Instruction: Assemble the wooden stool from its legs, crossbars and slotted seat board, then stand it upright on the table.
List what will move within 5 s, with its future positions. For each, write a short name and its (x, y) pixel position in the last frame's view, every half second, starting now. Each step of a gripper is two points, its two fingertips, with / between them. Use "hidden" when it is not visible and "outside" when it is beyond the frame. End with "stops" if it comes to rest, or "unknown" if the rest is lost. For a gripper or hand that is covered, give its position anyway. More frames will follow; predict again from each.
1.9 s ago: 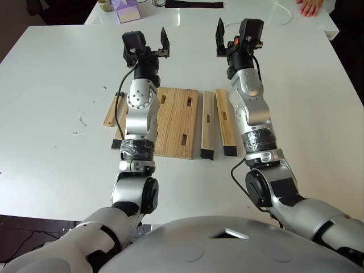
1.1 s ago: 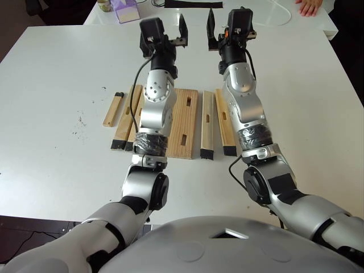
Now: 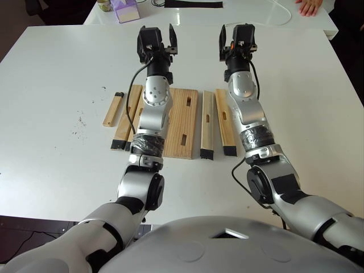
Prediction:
short wooden crossbar: (113, 109) (113, 109) (113, 109) (113, 109) (110, 100) (99, 63) hidden hidden (210, 17) (215, 22) (225, 59)
left gripper: (140, 28)/(171, 23) (111, 56)/(135, 57) (90, 85)/(108, 90) (98, 115)/(113, 119) (103, 110)/(113, 114) (91, 78)/(101, 81) outside outside (193, 36)/(202, 46) (194, 42)/(204, 53) (164, 43)/(176, 48)
right gripper: (224, 24)/(252, 24) (224, 28)/(252, 28) (226, 31)/(252, 32) (227, 34)/(252, 36) (229, 37)/(253, 38) (233, 31)/(255, 34) outside outside outside outside (224, 47)/(227, 40)

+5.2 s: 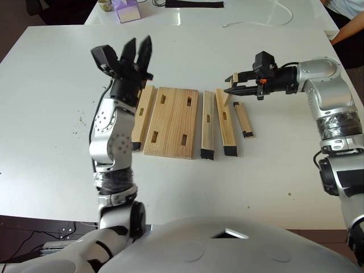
short wooden crossbar: (231, 90) (229, 104) (231, 101) (231, 99) (229, 98) (228, 105) stops
left gripper: (135, 38)/(149, 35) (127, 36)/(141, 30) (128, 39)/(143, 34) (132, 36)/(147, 32) (133, 34)/(148, 30) (124, 36)/(138, 28) (126, 38)/(139, 31) (127, 39)/(140, 33) (127, 41)/(139, 35) (123, 41)/(136, 34) (105, 55)/(116, 46)
right gripper: (224, 91)/(225, 80) (222, 106)/(222, 96) (224, 102)/(225, 93) (224, 99)/(226, 90) (221, 97)/(224, 89) (220, 113)/(226, 98) (240, 89)/(245, 72) (203, 76)/(208, 63) (197, 27)/(205, 15) (200, 30)/(208, 17) (211, 134)/(223, 120)

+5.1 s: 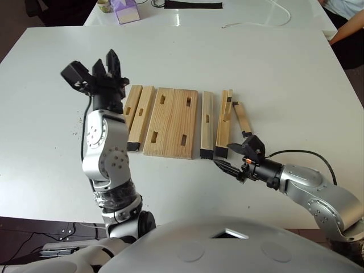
short wooden crossbar: (228, 105) (227, 104) (226, 103) (225, 102) (225, 102) (218, 86) (217, 69) (231, 93) (249, 131) (247, 128) (246, 128)
wooden leg with black tip: (224, 124) (223, 122) (223, 120) (223, 118) (222, 118) (217, 107) (223, 95) (237, 112) (242, 140) (240, 139) (239, 139)
pale wooden leg with black tip: (208, 125) (207, 125) (207, 125) (207, 125) (206, 126) (205, 128) (205, 128) (203, 130) (196, 135) stops
slotted wooden seat board: (172, 122) (172, 122) (172, 122) (172, 122) (171, 123) (169, 126) (169, 126) (168, 127) (164, 129) stops
left gripper: (100, 59)/(111, 49) (112, 58)/(125, 49) (125, 57)/(138, 49) (134, 58)/(148, 51) (130, 65)/(143, 57) (122, 59)/(133, 51) (127, 51)/(135, 45) (138, 57)/(146, 50) (136, 73)/(145, 64) (139, 73)/(148, 65) (140, 73)/(150, 65)
right gripper: (213, 160)/(226, 146) (217, 151)/(230, 140) (220, 142)/(234, 135) (221, 136)/(236, 131) (219, 140)/(234, 134) (222, 121)/(233, 115) (231, 102)/(242, 96) (247, 124)/(258, 114) (260, 155)/(266, 142) (255, 157)/(259, 139) (247, 154)/(253, 138)

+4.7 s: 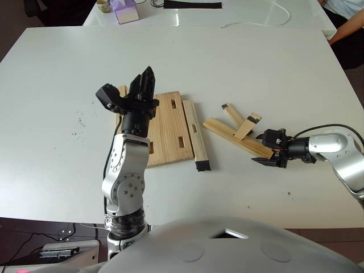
short wooden crossbar: (247, 126) (246, 129) (249, 127) (284, 48) (290, 9) (280, 17) (270, 25) (252, 37) (203, 66) (154, 95) (159, 102)
wooden leg with black tip: (240, 139) (239, 139) (242, 139) (252, 71) (239, 34) (228, 43) (217, 52) (199, 63) (155, 79) (111, 96) (120, 102)
left gripper: (140, 74)/(150, 66) (140, 73)/(150, 65) (141, 75)/(151, 67) (130, 58)/(138, 51) outside outside outside (183, 11)/(197, 15) (149, 40)/(157, 50) (116, 69)/(118, 84) (125, 78)/(127, 93)
right gripper: (251, 159)/(256, 138) (243, 151)/(251, 138) (245, 151)/(254, 139) (251, 88)/(263, 81) (235, 51)/(248, 48) (231, 66)/(241, 58) (227, 82)/(235, 69) (228, 93)/(234, 77) (246, 90)/(257, 78) (264, 86)/(279, 79) (257, 83)/(272, 76)

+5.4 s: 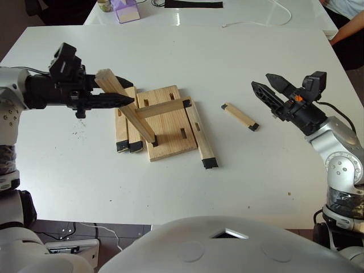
short wooden crossbar: (164, 107) (171, 114) (175, 111) (178, 105) stops
wooden leg with black tip: (127, 107) (135, 116) (140, 115) (143, 108) stops
wooden leg with black tip: (122, 118) (123, 118) (122, 119) (120, 119) (120, 120) (116, 120) (112, 121) (107, 109) (112, 85) (164, 37) (209, 12)
pale wooden leg with black tip: (200, 134) (205, 132) (209, 130) (212, 127) stops
slotted wooden seat board: (166, 123) (170, 119) (174, 113) (177, 108) stops
left gripper: (133, 84)/(135, 100) (141, 98)/(145, 116) (144, 102)/(150, 121) (137, 101)/(145, 118) (106, 105)/(117, 118) (106, 118)/(119, 125) (104, 130)/(118, 134) (99, 124)/(111, 128) (103, 103)/(115, 106) (146, 61)/(160, 68) (177, 41)/(192, 56)
right gripper: (252, 81)/(266, 74) (245, 86)/(258, 79) (238, 89)/(251, 83) (234, 91)/(247, 86) (246, 93)/(260, 92) (245, 94)/(258, 95) (244, 96)/(258, 99) (247, 96)/(261, 101) (248, 84)/(263, 88) (240, 31)/(253, 33) (234, 0)/(247, 0)

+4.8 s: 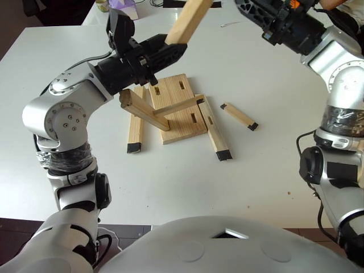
short wooden crossbar: (180, 106) (180, 106) (180, 106) (180, 106) (180, 106) (181, 106) (173, 109) stops
wooden leg with black tip: (145, 110) (145, 110) (145, 110) (145, 110) (145, 110) (147, 109) (138, 110) stops
wooden leg with black tip: (195, 8) (224, 16) (230, 16) (240, 19) (243, 22) (227, 86) (223, 94) (218, 92) (218, 98) stops
left gripper: (172, 36)/(187, 46) (183, 48)/(197, 68) (180, 54)/(194, 74) (170, 51)/(183, 71) (115, 30)/(129, 43) (114, 71)/(120, 69) (115, 81)/(121, 78) (117, 85)/(122, 82) (122, 86)/(129, 82) (123, 93)/(130, 90) (123, 97)/(130, 95)
right gripper: (234, 0)/(247, 0) outside outside outside (259, 0)/(268, 0) (222, 80)/(227, 65) (216, 93)/(218, 75) (212, 90)/(213, 73) (213, 101)/(213, 82) (212, 98)/(210, 80) (212, 100)/(209, 81)

